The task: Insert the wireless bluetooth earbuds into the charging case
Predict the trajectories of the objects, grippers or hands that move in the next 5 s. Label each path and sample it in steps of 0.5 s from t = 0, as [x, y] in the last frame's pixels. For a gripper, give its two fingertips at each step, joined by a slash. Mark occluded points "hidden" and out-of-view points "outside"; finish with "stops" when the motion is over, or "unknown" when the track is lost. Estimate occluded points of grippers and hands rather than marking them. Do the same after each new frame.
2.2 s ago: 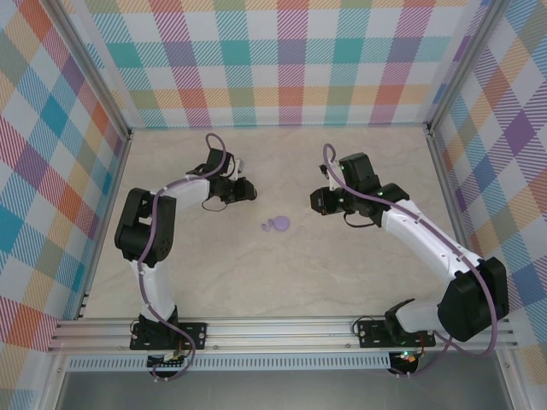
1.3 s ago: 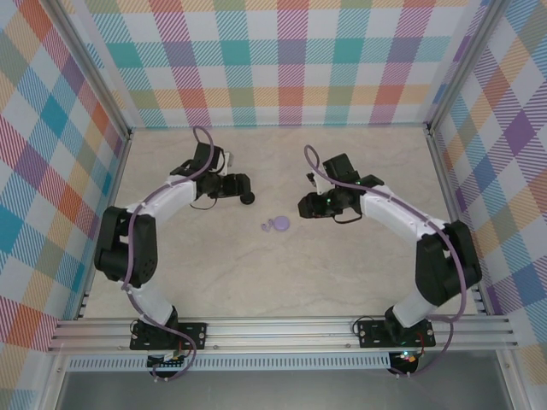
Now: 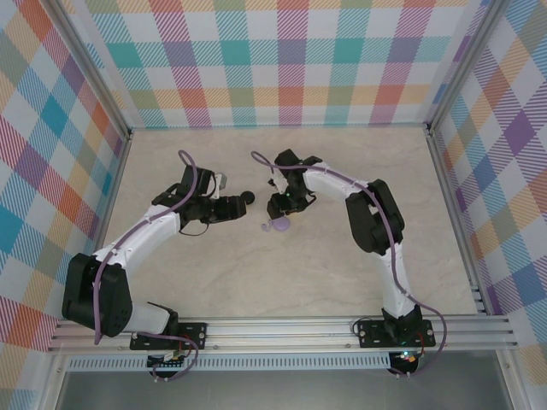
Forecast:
purple charging case: [281, 223] [284, 224] [293, 232] [294, 234] [294, 234] [294, 234] [294, 234] [294, 234] [293, 233] [292, 230] [291, 220]
robot's left gripper: [227, 214]/[244, 210] [228, 213]/[245, 210] [240, 220]/[256, 218] [256, 229]/[269, 228] [269, 227]/[280, 223] [277, 237]/[287, 233] [280, 238]/[289, 235] [284, 237]/[293, 234] [288, 236]/[295, 233] [291, 235]/[294, 233] [283, 213]/[287, 213]
robot's right gripper: [273, 218]/[286, 214] [276, 218]/[289, 214] [295, 222]/[309, 219] [305, 226]/[319, 224] [307, 222]/[319, 223] [300, 225]/[307, 228] [300, 230]/[305, 231] [299, 230]/[303, 232] [299, 230]/[302, 232] [300, 229]/[305, 231] [305, 204]/[315, 205]

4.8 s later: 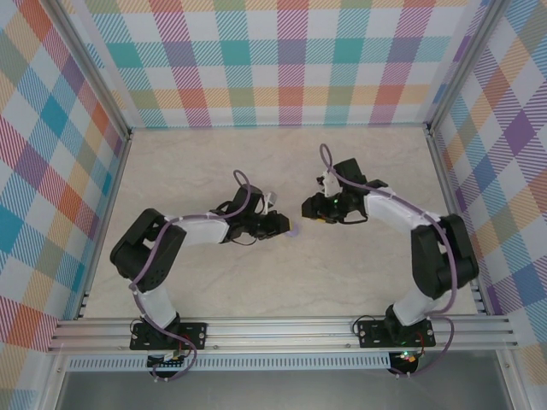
purple charging case: [291, 229] [290, 211] [290, 203] stops
robot's left gripper: [286, 229]/[290, 227] [283, 205]/[287, 205] [286, 204]/[288, 206] [287, 203]/[289, 205] [288, 202]/[290, 204] [289, 202]/[292, 206] [291, 204]/[293, 206] [288, 201]/[290, 204] [289, 199]/[290, 203] [291, 201]/[292, 206] [291, 207]/[293, 212]
robot's right gripper: [302, 215]/[311, 217] [302, 204]/[311, 202] [299, 205]/[303, 202] [296, 208]/[298, 204] [296, 207]/[297, 205] [296, 205]/[296, 204] [296, 205]/[297, 203] [299, 202]/[306, 196] [297, 207]/[305, 200] [298, 204]/[307, 197] [300, 199]/[311, 192]

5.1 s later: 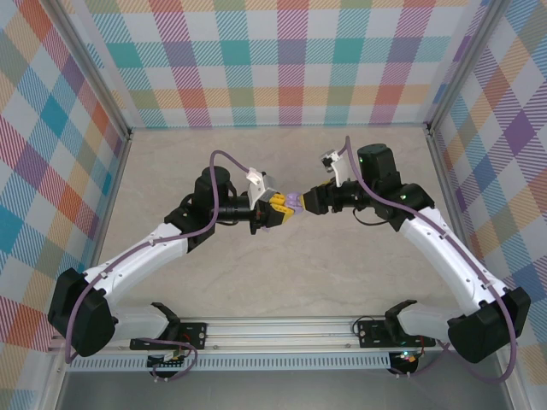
purple charging case: [293, 203] [290, 204] [279, 203] [274, 206] stops
purple earbud: [270, 225] hidden [270, 225] [270, 225] [270, 225] hidden hidden [291, 227] [310, 228] stops
robot's left gripper: [291, 206]/[292, 212] [287, 208]/[289, 212] [277, 207]/[279, 213] [271, 210]/[273, 215] stops
robot's right gripper: [300, 199]/[311, 192] [308, 189]/[322, 183] [300, 198]/[314, 198] [276, 213]/[290, 213] [268, 219]/[279, 220] [266, 222]/[276, 222] [270, 222]/[275, 222] [296, 224]/[301, 223] [305, 229]/[313, 226] stops

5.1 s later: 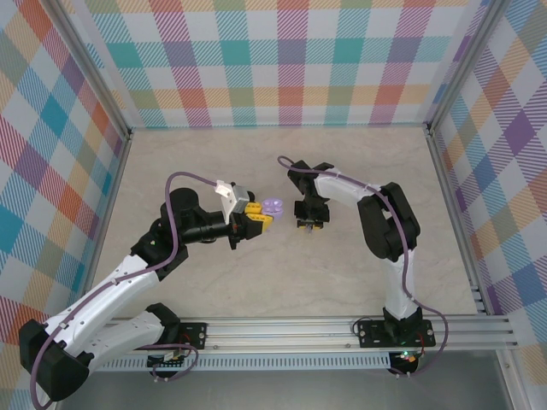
purple charging case: [272, 209] [272, 209] [272, 209] [272, 209] [272, 208] [269, 204] [270, 205] [276, 205] [281, 202] stops
purple earbud: [310, 228] [310, 228] [310, 228] [309, 229] [311, 230] hidden hidden hidden [284, 197] stops
robot's left gripper: [269, 213]/[271, 218] [269, 213]/[271, 218] [269, 213]/[271, 218] [269, 213]/[271, 218] [270, 213]/[273, 217] [267, 208]/[270, 211] [266, 208]/[270, 210] [275, 208]/[277, 211] [281, 205]/[284, 208] stops
robot's right gripper: [304, 227]/[312, 228] [304, 227]/[311, 228] [305, 228]/[313, 229] [307, 228]/[312, 228] [307, 228]/[312, 228] [308, 217]/[312, 217] [304, 193]/[309, 192] [292, 189]/[296, 187] [285, 193]/[288, 191] stops

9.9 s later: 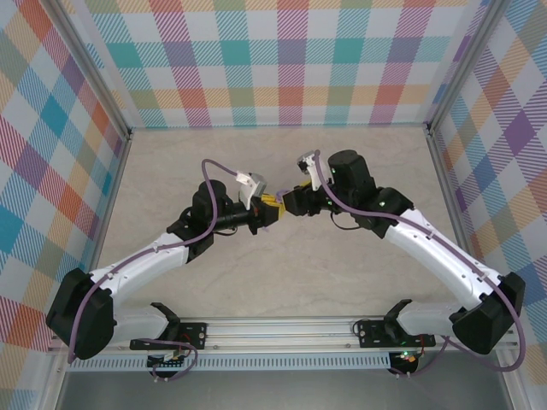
purple charging case: [282, 200] [280, 197] [279, 197] [279, 196] [280, 197] [280, 197] [279, 198] [279, 199] [267, 196] [254, 198] [254, 201]
purple earbud: hidden [284, 194] [284, 194] [283, 193] [284, 194] [284, 193] [284, 194] [283, 196] [271, 191] [258, 194] [258, 197]
robot's left gripper: [281, 203]/[284, 206] [279, 200]/[282, 204] [279, 201]/[282, 204] [276, 199]/[279, 202] [278, 201]/[281, 204] [279, 200]/[282, 203] [280, 202]/[282, 206] [279, 203]/[281, 206] [266, 199]/[269, 202] [252, 203]/[256, 207] [252, 205]/[255, 209]
robot's right gripper: [282, 198]/[294, 191] [290, 194]/[301, 188] [287, 195]/[298, 191] [291, 195]/[299, 192] [286, 196]/[290, 193] [285, 196]/[289, 194] [285, 196]/[290, 194] [284, 198]/[291, 194] [295, 196]/[306, 193] [271, 212]/[281, 211] [256, 225]/[267, 222]

